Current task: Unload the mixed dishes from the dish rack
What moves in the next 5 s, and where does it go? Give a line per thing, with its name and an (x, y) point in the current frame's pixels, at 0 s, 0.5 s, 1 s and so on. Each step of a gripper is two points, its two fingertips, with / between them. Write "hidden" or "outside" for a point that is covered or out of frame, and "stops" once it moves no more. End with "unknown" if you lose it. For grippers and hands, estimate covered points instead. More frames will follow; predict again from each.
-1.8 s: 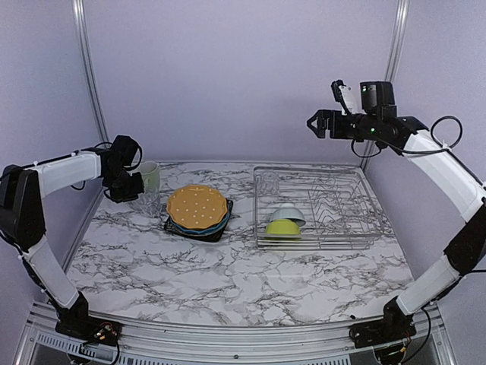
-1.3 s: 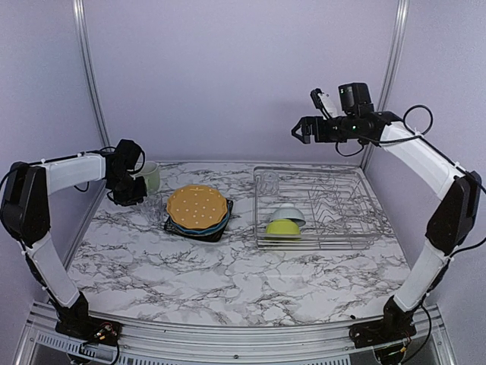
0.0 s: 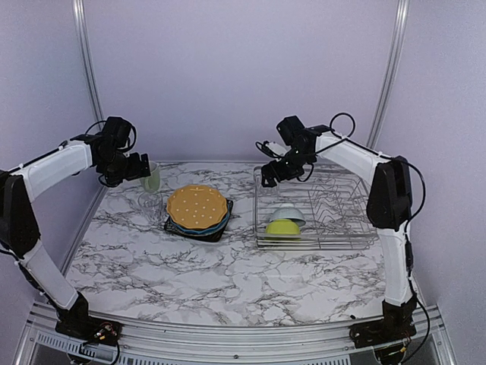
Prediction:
clear glass mug: (267, 183) (267, 183) (267, 183) (268, 169) (267, 142) (256, 130) (242, 144) (242, 144) (239, 144) (210, 137) (144, 122)
robot's left gripper: (122, 180)/(148, 173) (120, 175)/(146, 168) (117, 169)/(144, 161) (117, 159)/(143, 149) (146, 142)/(170, 142) (165, 124)/(191, 146) (189, 116)/(214, 152) (211, 132)/(222, 148) (218, 139)/(219, 140) (193, 134)/(194, 134) (125, 124)/(126, 124)
robot's right gripper: (263, 186)/(283, 179) (262, 188)/(280, 181) (262, 188)/(277, 182) (269, 164)/(285, 161) (265, 141)/(276, 144) (262, 124)/(261, 133) (252, 135)/(246, 149) (252, 139)/(246, 153) (250, 137)/(244, 151) (268, 118)/(266, 136) (280, 120)/(286, 135)

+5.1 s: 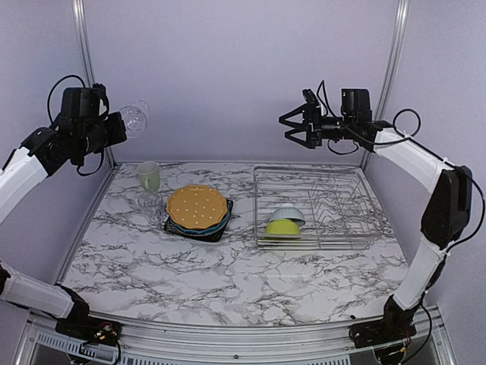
clear glass mug: (134, 120) (119, 156) (120, 187) (121, 204) stops
robot's left gripper: (119, 127)/(119, 127) (107, 162)/(107, 162) (110, 201)/(110, 201) (113, 212)/(114, 212) (113, 213)/(117, 210) (108, 215)/(121, 202) (99, 194)/(119, 175) (95, 176)/(115, 156) (94, 176)/(113, 155) (89, 173)/(110, 153) (86, 173)/(107, 153)
robot's right gripper: (280, 121)/(286, 136) (277, 132)/(286, 145) (278, 142)/(290, 153) (279, 145)/(291, 156) (278, 147)/(290, 158) (280, 152)/(293, 161) (275, 178)/(295, 178) (296, 199)/(318, 188) (278, 197)/(302, 197) (279, 205)/(300, 206) (278, 207)/(292, 209)

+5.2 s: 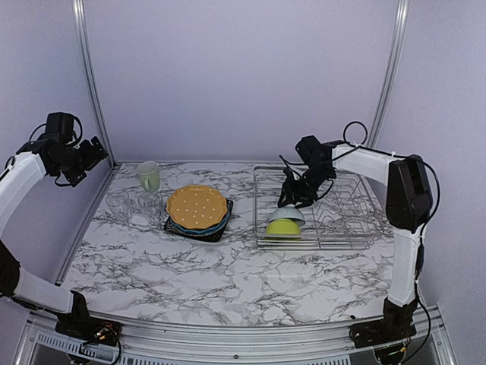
pale blue bowl: (287, 217) (285, 203) (281, 191) (275, 185) (273, 186) (273, 188) (271, 188) (259, 168) (207, 158) (154, 192) (137, 229)
robot's left gripper: (86, 174)/(107, 154) (101, 141)/(124, 126) (164, 135)/(189, 146) (231, 165)/(248, 192) (254, 162)/(270, 185) (260, 171)/(267, 181) (264, 176)/(264, 177) (250, 154)/(251, 155) (197, 141)/(198, 142) (130, 196)/(131, 196) (122, 235)/(123, 235)
robot's right gripper: (280, 206)/(291, 208) (280, 192)/(291, 196) (278, 178)/(288, 183) (274, 170)/(283, 177) (273, 170)/(281, 178) (273, 173)/(279, 182) (271, 171)/(279, 184) (277, 149)/(288, 167) (285, 139)/(296, 154) (286, 149)/(299, 163) (286, 157)/(300, 167)

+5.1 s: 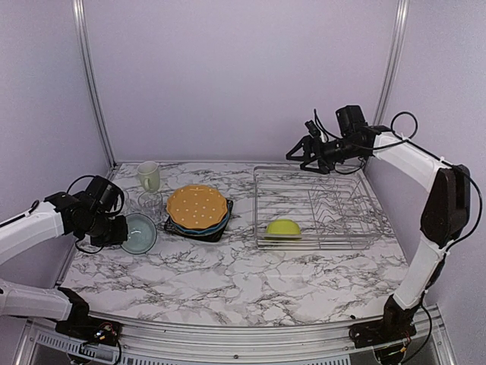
pale blue bowl: (137, 233) (140, 242) (147, 237) stops
lime green bowl: (283, 230) (283, 230) (283, 230) (283, 230) (282, 230) (277, 230) (277, 230) (276, 230) (275, 230) (271, 222) (269, 207)
robot's left gripper: (122, 238)/(123, 238) (127, 249)/(128, 249) (135, 245)/(137, 245) (125, 253)/(144, 245) (119, 244)/(144, 233) (114, 225)/(139, 214) (113, 225)/(139, 214) (112, 223)/(138, 212) (115, 218)/(140, 207) stops
robot's right gripper: (287, 158)/(300, 168) (288, 168)/(305, 171) (282, 199)/(302, 195) (289, 223)/(312, 219) (284, 232)/(304, 232) (276, 230)/(296, 235) (288, 214)/(309, 229) (283, 212)/(301, 233) (278, 217)/(296, 239) (272, 203)/(285, 229) (274, 179)/(286, 201)

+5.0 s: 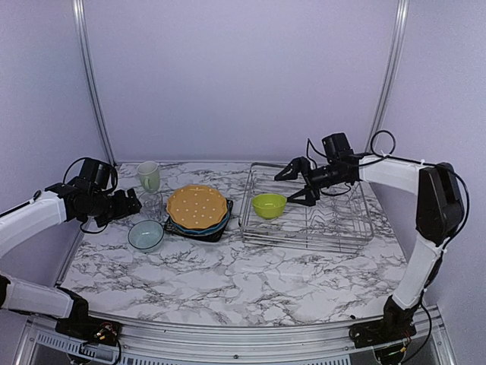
lime green bowl: (269, 205) (276, 208) (276, 208) (276, 205) (268, 184) (245, 168) (223, 179) (210, 184) (203, 189) (169, 182) (148, 198)
robot's left gripper: (115, 215)/(140, 205) (114, 215)/(140, 205) (114, 212)/(140, 202) (114, 205)/(140, 195) (119, 186)/(146, 177) (157, 173)/(186, 167) (177, 188)/(204, 182) (193, 191)/(198, 189) (189, 196)/(190, 195) (154, 187)/(155, 187) (133, 207)/(134, 207)
robot's right gripper: (276, 179)/(288, 199) (285, 186)/(300, 195) (283, 199)/(295, 202) (288, 204)/(289, 204) (289, 178)/(289, 178) (259, 166)/(260, 166) (236, 175)/(237, 175) (229, 177)/(230, 177) (220, 182)/(236, 179) (227, 161)/(261, 157) (266, 148)/(298, 147)

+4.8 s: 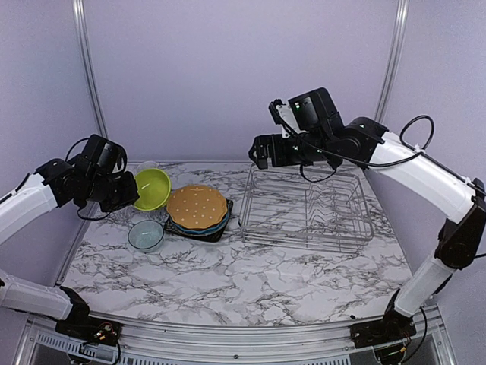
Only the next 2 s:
lime green bowl: (150, 189) (143, 211) (144, 223) (146, 231) (146, 233)
robot's left gripper: (137, 197)/(138, 197) (128, 217)/(129, 217) (129, 229)/(130, 229) (129, 233)/(136, 231) (117, 202)/(145, 194)
robot's right gripper: (251, 154)/(283, 151) (270, 152)/(302, 150) (274, 157)/(305, 155) (276, 157)/(308, 156) (281, 159)/(311, 159)

